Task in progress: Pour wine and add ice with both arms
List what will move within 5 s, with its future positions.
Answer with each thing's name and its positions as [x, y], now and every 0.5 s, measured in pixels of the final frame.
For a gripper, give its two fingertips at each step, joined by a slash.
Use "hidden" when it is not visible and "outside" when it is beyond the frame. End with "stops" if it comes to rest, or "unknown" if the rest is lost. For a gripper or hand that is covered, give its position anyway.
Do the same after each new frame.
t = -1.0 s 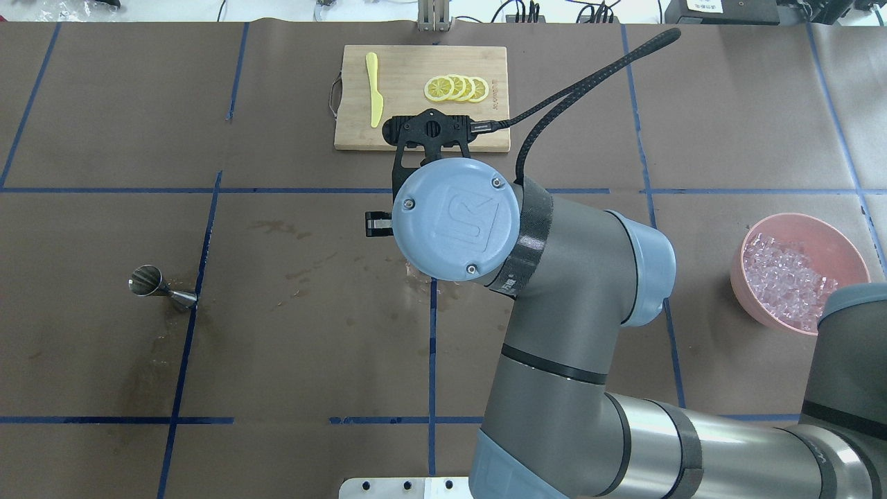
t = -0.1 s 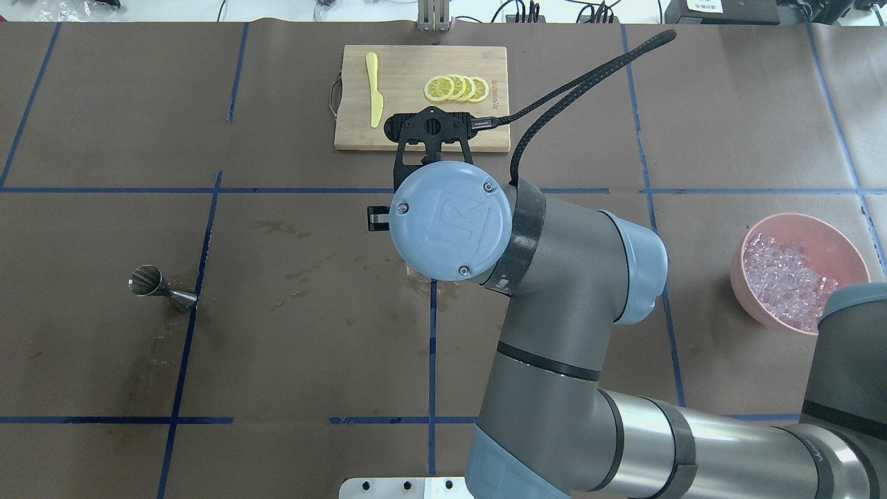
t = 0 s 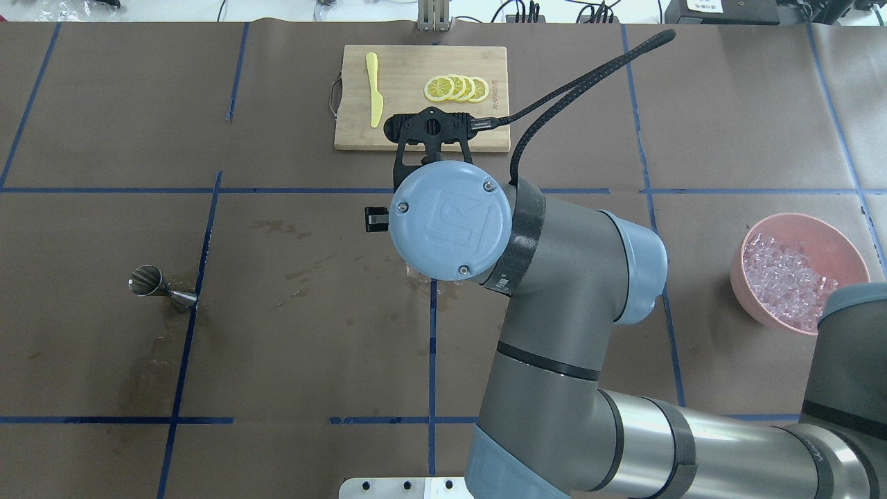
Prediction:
robot's right gripper: [404, 217]/[447, 215] [399, 217]/[465, 215] [477, 181]/[540, 176] [641, 154]/[698, 137] [795, 171]/[846, 147] outside outside outside outside outside outside

